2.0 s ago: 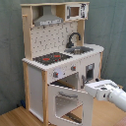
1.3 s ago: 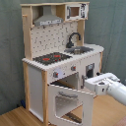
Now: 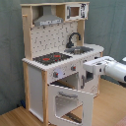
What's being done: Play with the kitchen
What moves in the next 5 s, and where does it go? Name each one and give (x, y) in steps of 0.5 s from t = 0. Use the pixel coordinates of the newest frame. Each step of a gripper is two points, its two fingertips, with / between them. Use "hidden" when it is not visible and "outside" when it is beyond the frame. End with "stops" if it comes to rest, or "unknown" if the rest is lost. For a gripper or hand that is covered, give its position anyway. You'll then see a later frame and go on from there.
white robot gripper: (84, 61)/(95, 58) (84, 53)/(95, 50) (84, 45)/(95, 42) (83, 40)/(94, 37) (83, 35)/(94, 33) (80, 31)/(91, 29) (78, 27)/(88, 25) (76, 23)/(86, 22) (74, 19)/(84, 18) (72, 19)/(82, 18) (71, 19)/(80, 18)

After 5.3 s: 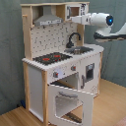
white toy microwave door: (76, 12) (76, 12) (76, 12) (76, 12) (76, 12) (76, 12) (78, 12) (79, 12) (80, 12) stops
white robot gripper: (70, 19)/(79, 17) (67, 18)/(77, 16) (65, 17)/(74, 16) (65, 16)/(72, 15) (66, 16)/(70, 15) (69, 15)/(70, 15) (72, 15)/(73, 14) (74, 15)/(76, 14) (75, 16)/(80, 15) (74, 17)/(83, 16) (73, 20)/(82, 19)

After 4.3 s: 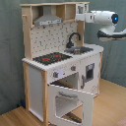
white robot gripper: (75, 16)/(83, 15) (74, 19)/(83, 18) (73, 22)/(82, 21) (72, 27)/(82, 25) (72, 35)/(82, 33) (72, 43)/(83, 40) (74, 51)/(85, 47) (77, 59)/(87, 55) (81, 67)/(89, 62) (85, 74)/(93, 68) (89, 80)/(97, 74)

